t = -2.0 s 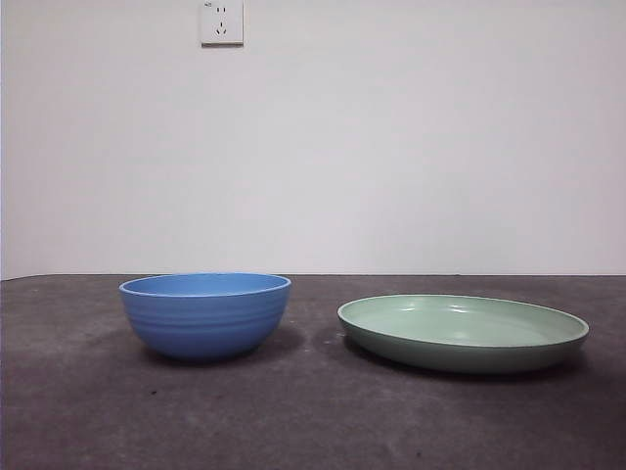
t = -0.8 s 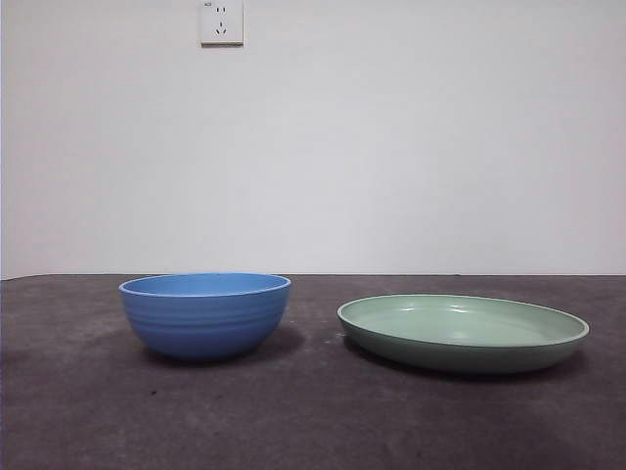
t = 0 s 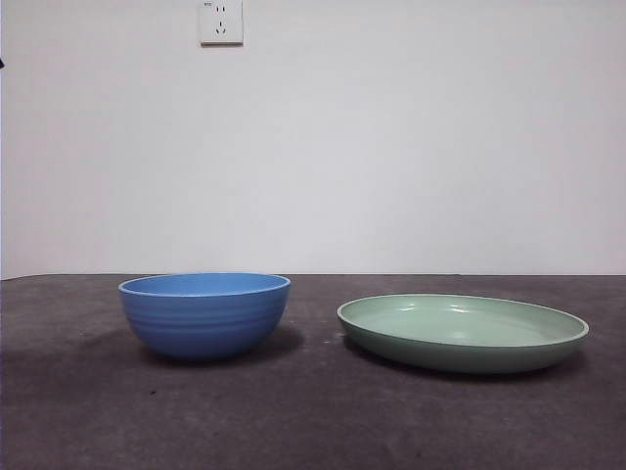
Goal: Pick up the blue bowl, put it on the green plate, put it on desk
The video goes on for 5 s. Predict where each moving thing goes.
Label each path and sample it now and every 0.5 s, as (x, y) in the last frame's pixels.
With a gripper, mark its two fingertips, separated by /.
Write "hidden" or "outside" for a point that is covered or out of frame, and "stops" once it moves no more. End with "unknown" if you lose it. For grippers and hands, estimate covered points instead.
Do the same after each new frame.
blue bowl: (204, 316) (204, 316) (204, 316) (204, 316) (204, 316) (204, 316) (204, 316) (208, 290) (333, 162) (418, 249) (450, 306)
left gripper: (0, 69)/(3, 65) (1, 64)/(8, 57) (1, 85)/(31, 24) (14, 135)/(80, 73) (69, 194)/(142, 169) (104, 269)/(167, 258) (115, 304)/(152, 297) (132, 270)/(150, 274) (256, 159)/(269, 155) (340, 242)/(351, 240) (364, 289)/(394, 285)

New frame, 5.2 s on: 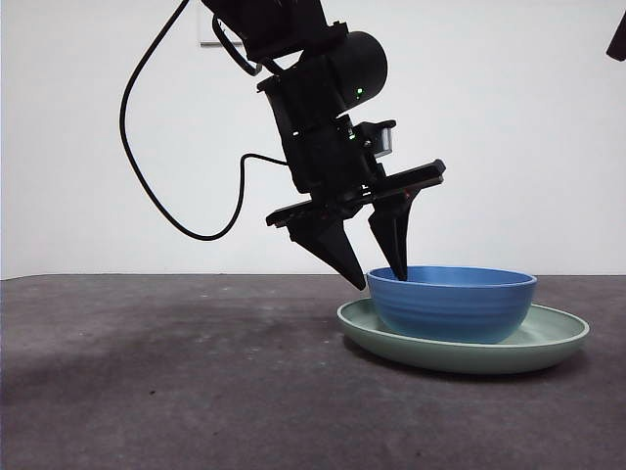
blue bowl: (453, 308) (453, 308) (453, 308) (453, 308) (453, 308) (453, 308) (453, 308) (453, 308) (453, 309) (441, 280) (393, 247)
green plate: (463, 334) (465, 335) (465, 335) (465, 335) (465, 335) (465, 335) (465, 335) (465, 335) (465, 336) (452, 306) (401, 273)
left gripper: (362, 288)/(403, 282) (324, 103)/(365, 84) (230, 84)/(269, 48) (178, 102)/(214, 54) (183, 108)/(217, 57) stops
right gripper: (613, 57)/(624, 90) (613, 57)/(624, 90) (613, 57)/(624, 90) (614, 58)/(624, 91) (617, 89)/(624, 120) (601, 173)/(623, 200) (559, 272)/(615, 293) (547, 323)/(590, 338) (551, 325)/(574, 326) (541, 295)/(556, 295) (493, 262)/(507, 263)

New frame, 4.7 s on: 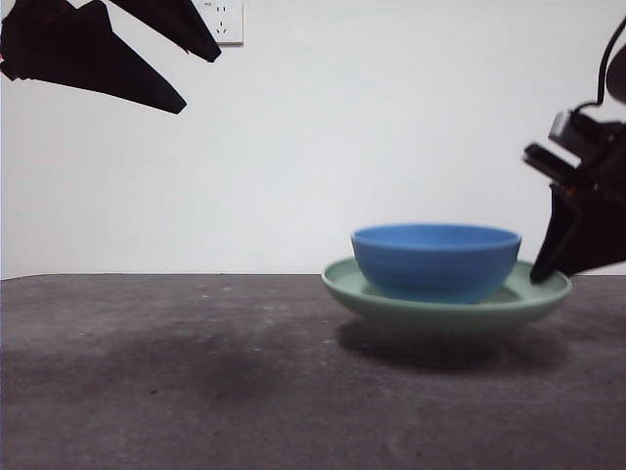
blue bowl: (436, 266) (374, 238) (316, 224) (288, 266) (293, 300) stops
green plate: (446, 293) (382, 264) (323, 250) (297, 292) (301, 324) stops
left gripper: (182, 109)/(216, 58) (182, 109)/(216, 58) (182, 109)/(216, 58) (181, 109)/(216, 58) (179, 112)/(214, 60) (178, 113)/(213, 61) (177, 114)/(212, 62) (177, 114)/(212, 62) (177, 114)/(212, 62) (177, 113)/(212, 62) (187, 96)/(197, 83)
right gripper: (535, 281)/(550, 282) (475, 254)/(488, 255) (419, 241)/(431, 242) (393, 278)/(403, 280) (398, 305)/(411, 308) (401, 272)/(426, 282) (413, 223)/(449, 238) (470, 93)/(506, 118) (522, 38)/(557, 73) (532, 34)/(566, 70) (547, 49)/(559, 58)

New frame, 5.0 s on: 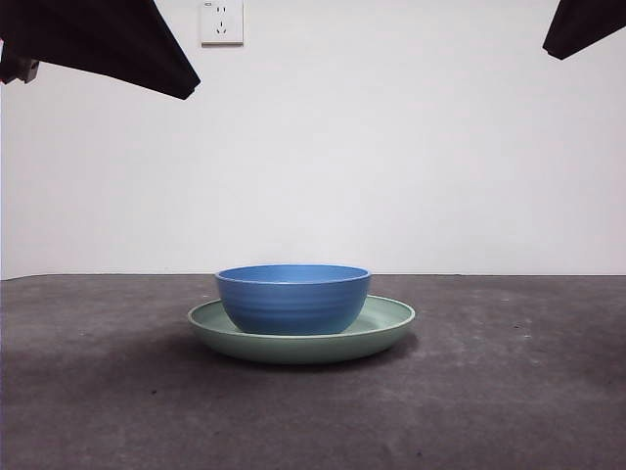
right gripper: (547, 49)/(560, 58) (546, 48)/(558, 57) (545, 48)/(558, 57) (545, 48)/(558, 57) (545, 48)/(558, 57) (545, 48)/(558, 57) (545, 48)/(558, 57) (545, 48)/(558, 57) (546, 44)/(559, 53) (550, 36)/(562, 45) outside

